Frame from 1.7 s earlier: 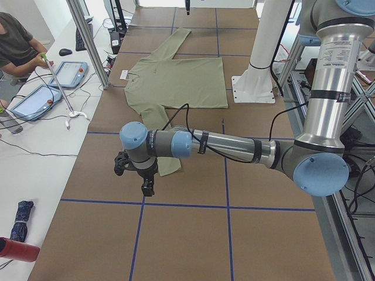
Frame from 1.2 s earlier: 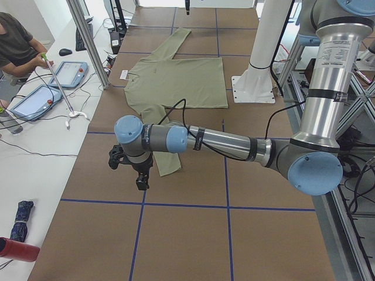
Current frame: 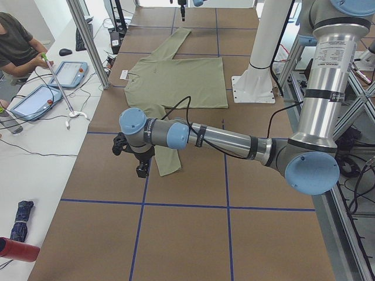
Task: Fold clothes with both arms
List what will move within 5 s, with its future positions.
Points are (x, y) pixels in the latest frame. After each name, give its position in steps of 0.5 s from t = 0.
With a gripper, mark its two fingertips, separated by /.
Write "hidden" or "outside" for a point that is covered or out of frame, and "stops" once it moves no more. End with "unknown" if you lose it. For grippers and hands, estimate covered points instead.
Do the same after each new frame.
robot's left gripper: (147, 175)/(153, 156) (146, 172)/(153, 153) (147, 171)/(153, 153) (147, 171)/(153, 153) (147, 171)/(153, 153) (147, 171)/(153, 153) (146, 169)/(153, 150) (146, 162)/(153, 144) stops
robot's right gripper: (184, 22)/(184, 18) (179, 27)/(179, 23) (180, 29)/(181, 25) (180, 30)/(181, 27) (180, 31)/(182, 28) (181, 30)/(181, 30) (176, 28)/(176, 28) (169, 35)/(169, 35) (156, 53)/(156, 53) (155, 82)/(156, 82) (156, 95)/(157, 94)

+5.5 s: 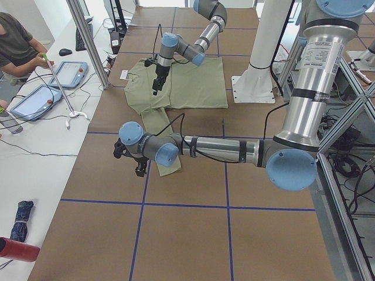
olive green long-sleeve shirt: (173, 92) (173, 92) (173, 92) (173, 92) (173, 92) (173, 92) (173, 92) (173, 90) (173, 88) (174, 86) (175, 84)
robot's left gripper: (145, 173)/(150, 156) (151, 182)/(155, 166) (156, 181)/(159, 168) (160, 178)/(162, 167) (161, 177)/(162, 171) (162, 177)/(163, 172) (163, 174)/(163, 174) (160, 144)/(160, 143) (158, 95)/(158, 95) (156, 71)/(156, 71) (158, 59)/(158, 58)
robot's right gripper: (155, 95)/(159, 91) (155, 74)/(161, 70) (158, 58)/(162, 55) (159, 57)/(163, 54) (159, 57)/(164, 54) (159, 57)/(164, 54) (159, 56)/(164, 53) (161, 46)/(165, 44) (164, 30)/(167, 28) (165, 25)/(169, 24) (169, 18)/(173, 16)

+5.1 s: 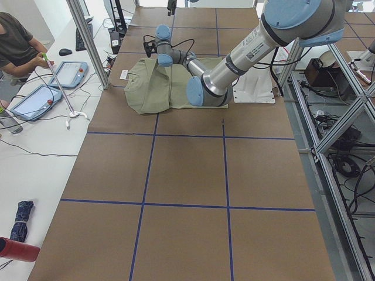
robot's left gripper: (159, 59)/(159, 58) (164, 59)/(164, 59) (164, 58)/(163, 53) (165, 64)/(161, 53) (165, 79)/(164, 67) (168, 88)/(168, 76) (169, 87)/(169, 74) stops
robot's right gripper: (169, 17)/(173, 16) (170, 16)/(173, 15) (170, 16)/(173, 14) (175, 25)/(179, 23) (185, 43)/(190, 40) (200, 54)/(205, 51) (210, 56)/(215, 53) (214, 58)/(220, 55) (215, 59)/(220, 56) (216, 60)/(221, 57) (218, 61)/(222, 58)

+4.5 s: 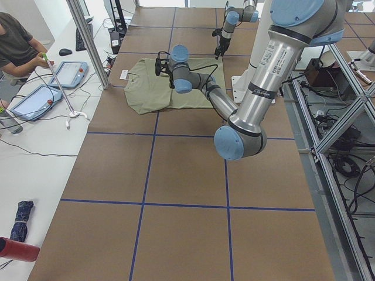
olive green long-sleeve shirt: (175, 84) (175, 84) (175, 84) (175, 84) (175, 84) (175, 84) (175, 84) (175, 84) (175, 82) (172, 82) (166, 83)
robot's left gripper: (171, 86)/(171, 74) (171, 87)/(172, 75) (172, 88)/(172, 75) (182, 95)/(180, 83) (208, 107)/(203, 97) (219, 111)/(214, 102) (227, 109)/(223, 102) (227, 108)/(226, 106) (227, 100)/(227, 100) (223, 85)/(222, 85) (190, 86)/(190, 86)
robot's right gripper: (216, 60)/(221, 57) (218, 61)/(222, 58) (220, 60)/(220, 60) (221, 58)/(221, 58) (220, 57)/(220, 57) (219, 57)/(219, 57) (219, 57)/(219, 57) (219, 57)/(219, 56) (219, 56)/(219, 56) (215, 49)/(215, 49) (192, 49)/(192, 49)

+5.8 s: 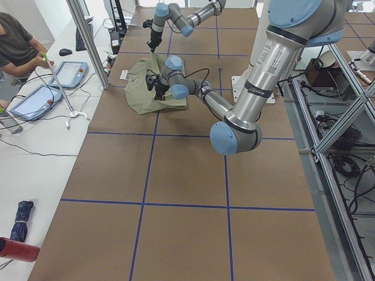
robot's left gripper: (156, 99)/(156, 99) (145, 105)/(145, 105) (144, 109)/(144, 108) (143, 110)/(143, 108) (143, 113)/(142, 106) (143, 111)/(142, 104) stops
robot's right gripper: (153, 53)/(153, 53) (145, 58)/(146, 57) (145, 59)/(145, 59) (144, 60)/(145, 59) (143, 58)/(144, 58) (143, 58)/(143, 57) (142, 57)/(144, 56) (153, 55)/(159, 53) (169, 58)/(176, 56) (175, 60)/(181, 58) (177, 61)/(181, 59)

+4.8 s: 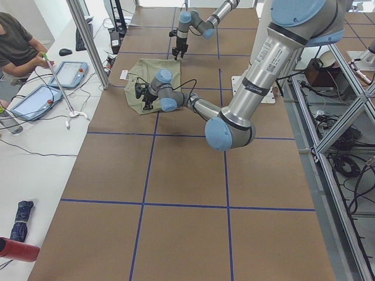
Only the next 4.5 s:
olive green long-sleeve shirt: (154, 85) (155, 83) (157, 81) (170, 78) (184, 75) (196, 72) (197, 72) (196, 73) (192, 77) (190, 79)
robot's left gripper: (145, 109)/(144, 102) (145, 109)/(144, 102) (146, 108)/(145, 100) (154, 103)/(153, 95) (175, 93)/(173, 85) (192, 94)/(188, 86) (194, 99)/(190, 91) (193, 100)/(190, 94) (185, 98)/(185, 98) (159, 105)/(159, 105)
robot's right gripper: (176, 61)/(182, 59) (178, 60)/(180, 60) (185, 53)/(185, 53) (203, 48)/(204, 48) (230, 52)/(230, 52) (235, 54)/(237, 52) (221, 51)/(228, 46) (218, 50)/(227, 45) (218, 49)/(226, 45) (216, 48)/(224, 44)

